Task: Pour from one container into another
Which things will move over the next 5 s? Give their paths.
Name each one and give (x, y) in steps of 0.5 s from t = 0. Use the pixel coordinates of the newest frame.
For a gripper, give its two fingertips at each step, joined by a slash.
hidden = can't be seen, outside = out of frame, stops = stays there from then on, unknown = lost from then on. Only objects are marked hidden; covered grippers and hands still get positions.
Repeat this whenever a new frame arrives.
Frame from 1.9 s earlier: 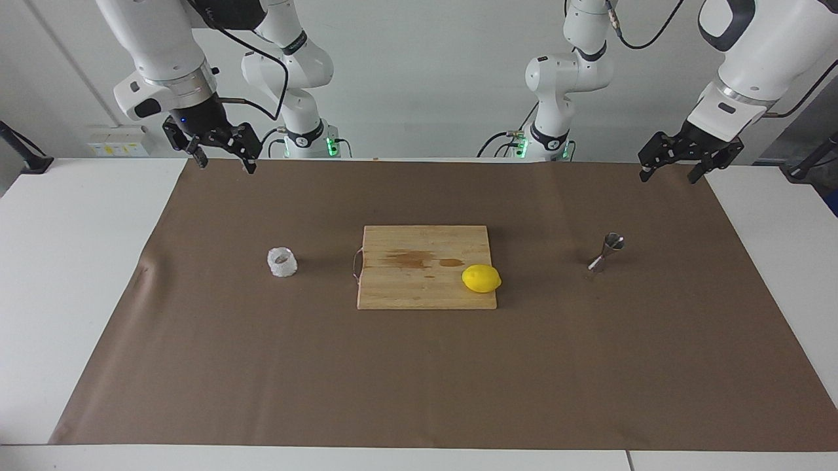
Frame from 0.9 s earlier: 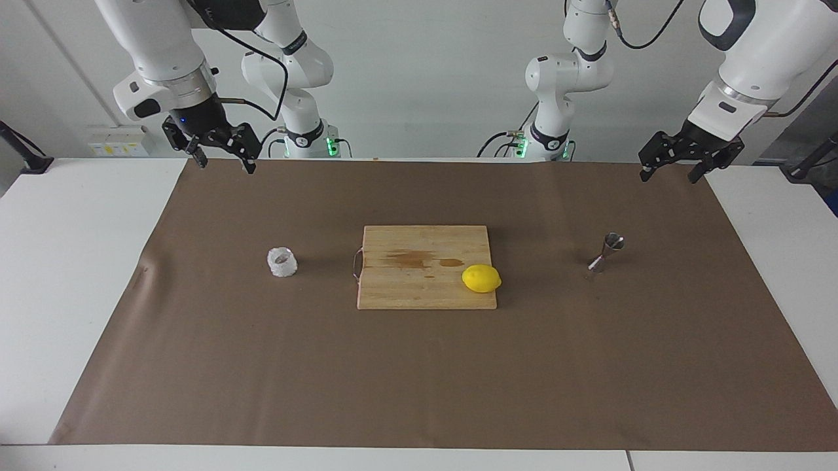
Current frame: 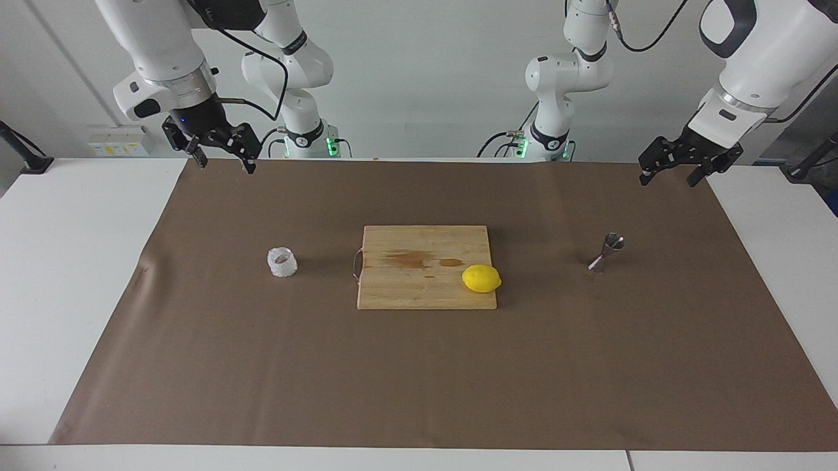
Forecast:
robot's left gripper: (647, 181)/(691, 182) (642, 197)/(678, 189) (647, 227)/(670, 207) (641, 253)/(652, 228) (634, 269)/(637, 240) (622, 268)/(626, 239) (616, 265)/(620, 236) (612, 258)/(617, 232) stops

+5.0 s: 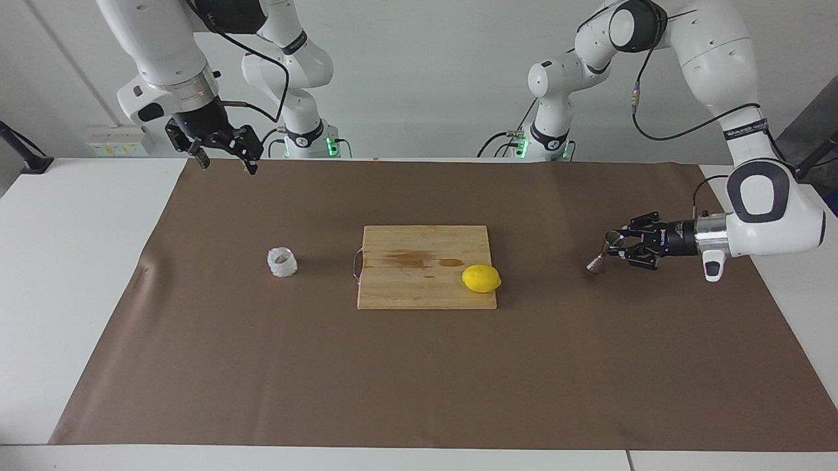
metal jigger: (604, 251) (577, 241) (512, 238) (456, 238) (427, 243) (412, 246) stops
robot's left gripper: (611, 253)/(613, 237) (583, 245)/(585, 228) (525, 236)/(530, 219) (455, 238)/(461, 221) (420, 247)/(427, 231) (413, 247)/(420, 231) (413, 256)/(425, 228) (420, 263)/(432, 231) (456, 261)/(473, 231) (510, 252)/(531, 224) (565, 238)/(590, 213)
robot's right gripper: (208, 166)/(253, 171) (208, 166)/(253, 171) (208, 166)/(253, 171) (208, 166)/(253, 171) (208, 166)/(253, 171) (208, 166)/(253, 171) (208, 166)/(253, 171) (208, 166)/(253, 171) (211, 167)/(256, 171) (210, 180)/(257, 171) (219, 202)/(257, 177)

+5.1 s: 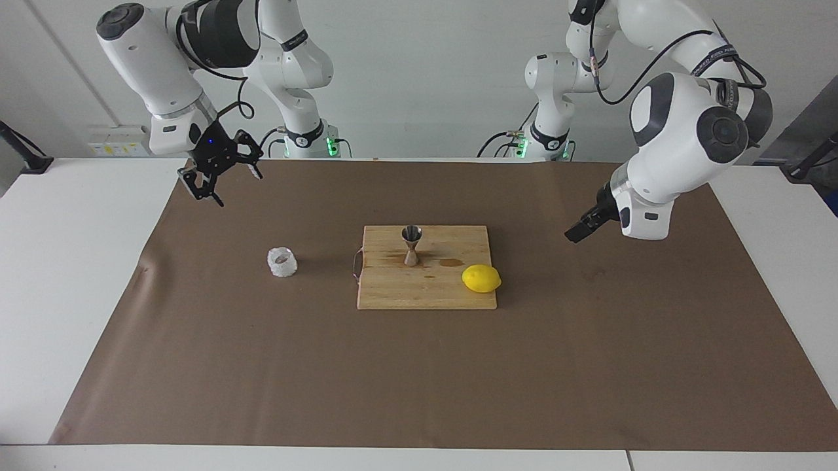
robot's left gripper: (573, 235)/(599, 211) (614, 223)/(646, 206) (620, 212)/(657, 201) (620, 191)/(658, 182) (639, 181)/(679, 176) (642, 177)/(683, 176) (642, 178)/(684, 177) (641, 181)/(684, 181) (644, 174)/(688, 174) stops
robot's right gripper: (224, 205)/(259, 179) (237, 232)/(258, 200) (251, 259)/(263, 228) (265, 264)/(275, 234) (276, 276)/(286, 247) (283, 277)/(292, 248) (285, 278)/(294, 248) (288, 276)/(294, 248) (290, 275)/(295, 248) (293, 271)/(296, 255) (290, 272)/(295, 255)

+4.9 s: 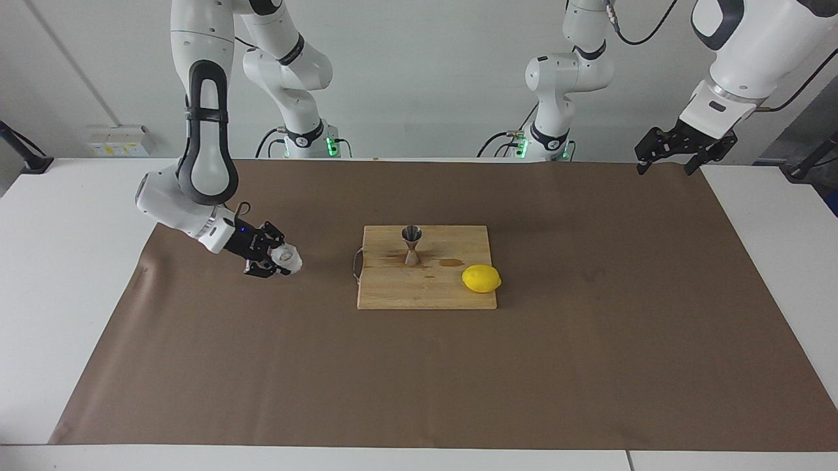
small translucent white cup: (287, 259) (297, 250) (329, 250) (362, 246) (381, 244) (389, 243) (392, 242) (394, 240) (394, 238) (392, 236) (390, 231)
robot's right gripper: (290, 273)/(295, 257) (298, 265)/(305, 247) (331, 266)/(339, 249) (359, 261)/(366, 243) (377, 259)/(386, 243) (382, 257)/(389, 243) (386, 256)/(390, 242) (388, 255)/(393, 242) (390, 251)/(393, 240) (388, 247)/(390, 237) (387, 243)/(388, 235)

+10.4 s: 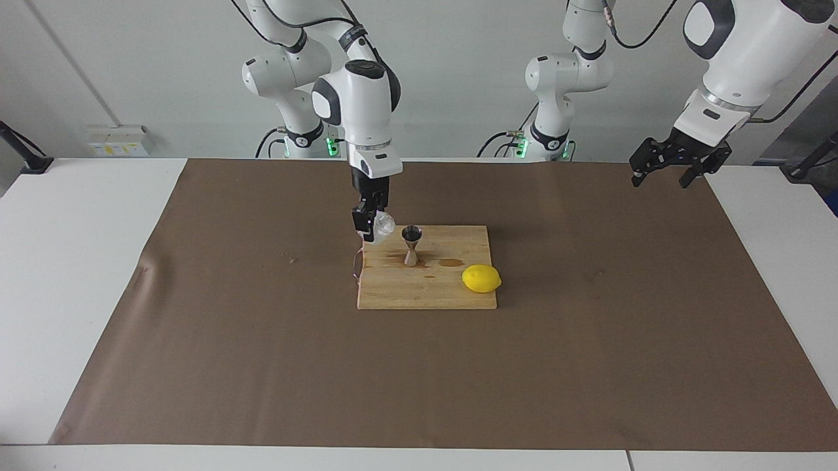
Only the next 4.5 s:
small translucent white cup: (380, 228) (351, 238) (317, 250) (301, 255) (296, 255) stops
robot's right gripper: (369, 242)/(378, 230) (345, 252)/(353, 237) (313, 265)/(320, 248) (302, 269)/(308, 253) (296, 269)/(301, 252) (294, 269)/(299, 252) (283, 271)/(294, 242) (268, 268)/(285, 238) (244, 265)/(272, 237) (218, 252)/(262, 235)

